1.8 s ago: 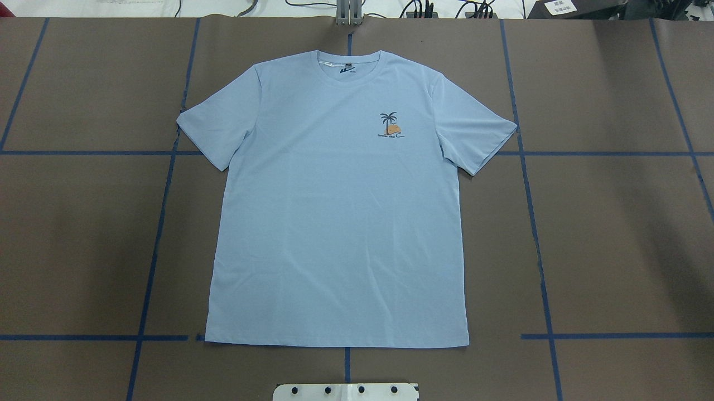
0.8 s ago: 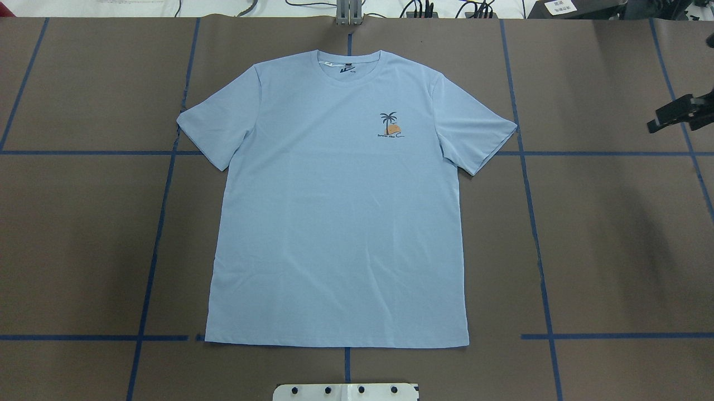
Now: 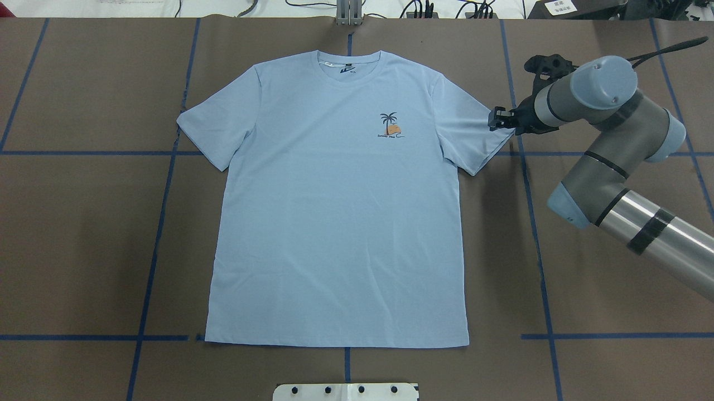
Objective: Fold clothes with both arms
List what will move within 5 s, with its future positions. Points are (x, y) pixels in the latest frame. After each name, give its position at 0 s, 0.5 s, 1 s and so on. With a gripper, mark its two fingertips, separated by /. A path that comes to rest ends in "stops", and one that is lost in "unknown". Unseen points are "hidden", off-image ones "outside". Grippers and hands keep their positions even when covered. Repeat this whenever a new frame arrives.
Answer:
robot's left gripper: outside outside outside outside outside outside outside/(25, 103) (111, 105)/(144, 103) (163, 115)/(190, 111) (170, 118)/(196, 115) (172, 119)/(195, 117)
robot's right gripper: (492, 128)/(517, 132) (498, 121)/(519, 123) (503, 122)/(522, 123) (505, 120)/(505, 120) (432, 107)/(432, 107) (376, 103)/(380, 105) (337, 102)/(370, 113) (351, 109)/(390, 121) (362, 114)/(400, 126) stops

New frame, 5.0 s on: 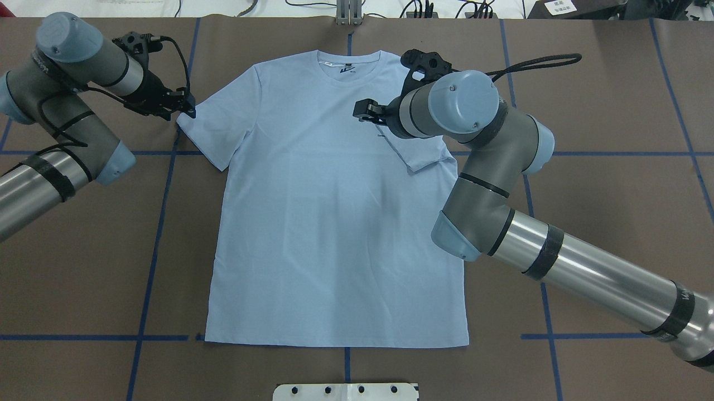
robot's left gripper: (171, 118)/(194, 116) (178, 122)/(196, 121) (205, 110)/(205, 110) (264, 103)/(265, 103) (280, 104)/(294, 100) (282, 110)/(316, 94) (267, 123)/(301, 104) (262, 125)/(296, 106) (261, 125)/(295, 107) (261, 125)/(296, 107) (264, 134)/(298, 114)
robot's right gripper: (363, 117)/(401, 130) (365, 119)/(403, 131) (369, 122)/(407, 133) (371, 122)/(409, 133) (373, 122)/(410, 134) (391, 156)/(429, 168) (416, 248)/(457, 265) (435, 311)/(471, 332) (442, 334)/(473, 352) (454, 338)/(472, 348) (463, 342)/(463, 342)

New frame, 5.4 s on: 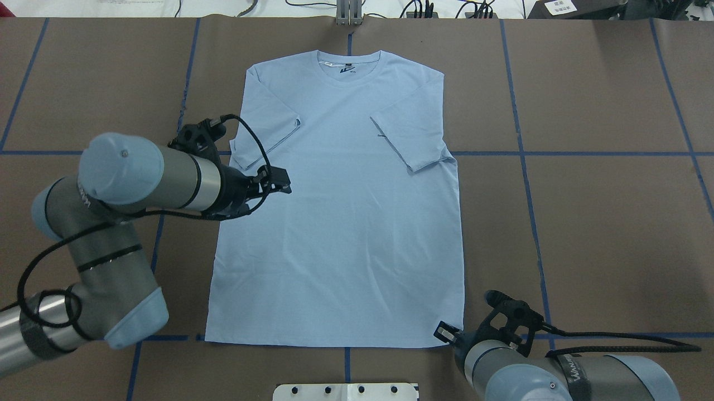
light blue t-shirt: (341, 204) (341, 204) (341, 204) (341, 204) (341, 204) (341, 204) (341, 204) (341, 204) (341, 204) (343, 209) (346, 220)
robot's left gripper: (252, 207)/(289, 188) (201, 303)/(240, 283) (195, 342)/(229, 322) (201, 352)/(226, 338) (217, 346)/(217, 346) (216, 353)/(217, 352) (196, 355)/(225, 340) (199, 350)/(227, 335) (205, 345)/(223, 336) (223, 339)/(224, 339) (227, 354)/(227, 354)

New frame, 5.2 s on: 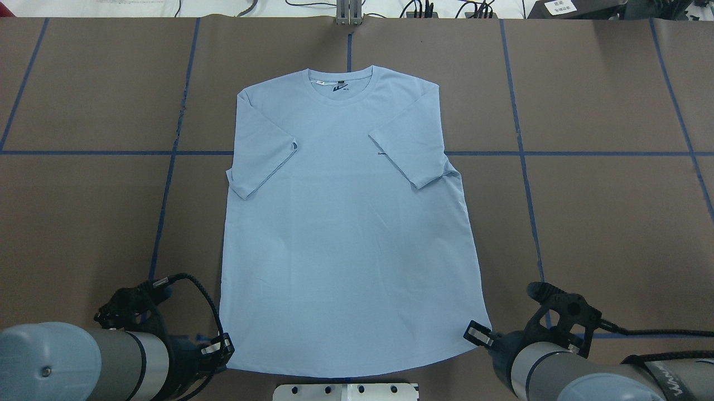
light blue t-shirt: (347, 226) (345, 192) (340, 158) (338, 148) (336, 145) stops
robot's left gripper: (223, 362)/(224, 362) (230, 255)/(231, 255) (212, 150)/(213, 149) (222, 104)/(222, 104) (222, 94)/(223, 94) (227, 93)/(227, 93) (226, 94)/(228, 93) (223, 95)/(231, 91) (232, 87)/(240, 84) stops
robot's right gripper: (485, 334)/(486, 335) (469, 242)/(470, 243) (464, 142)/(464, 142) (445, 104)/(446, 104) (434, 93)/(435, 93) (434, 84)/(435, 84) (436, 87)/(438, 87) (418, 84)/(440, 92) (435, 131)/(461, 143) (438, 181)/(466, 196) (444, 195)/(468, 208)

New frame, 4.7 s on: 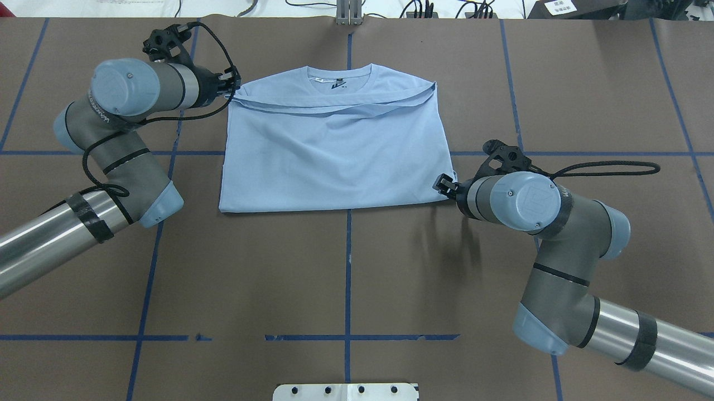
light blue t-shirt: (336, 141) (336, 141) (336, 141) (340, 145) (381, 190) (407, 224) (412, 239) (416, 252) stops
robot's left gripper: (230, 88)/(238, 85) (229, 88)/(236, 85) (225, 90)/(232, 87) (222, 92)/(229, 89) (224, 91)/(232, 87) (233, 95)/(243, 90) (252, 163)/(264, 153) (269, 254)/(289, 239) (277, 270)/(296, 257) (281, 267)/(294, 257) (283, 246)/(283, 246)
robot's right gripper: (442, 189)/(469, 205) (445, 195)/(465, 207) (447, 194)/(456, 199) (451, 191)/(451, 191) (498, 267)/(499, 268) (509, 371)/(511, 372) (483, 349)/(515, 365) (470, 236)/(508, 264) (470, 216)/(507, 241) stops

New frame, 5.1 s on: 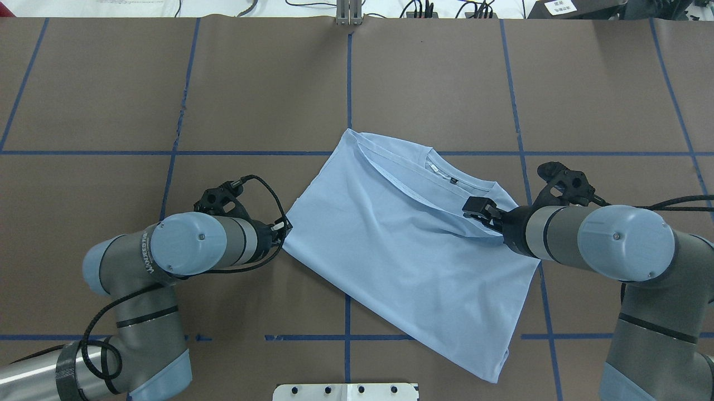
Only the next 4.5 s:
light blue t-shirt: (415, 248) (375, 222) (339, 178) (336, 175) (333, 173) stops
robot's left gripper: (278, 237)/(279, 237) (252, 156)/(252, 156) (264, 71)/(264, 71) (258, 63)/(268, 56) (251, 80)/(264, 72) (259, 93)/(271, 84) (260, 95)/(272, 86) stops
robot's right gripper: (468, 213)/(505, 238) (461, 211)/(497, 236) (445, 206)/(481, 231) (408, 207)/(444, 231) (383, 238)/(419, 244) (376, 239)/(400, 235) (380, 235)/(400, 230) (383, 229)/(402, 224) (386, 232)/(401, 228) (391, 233)/(399, 231)

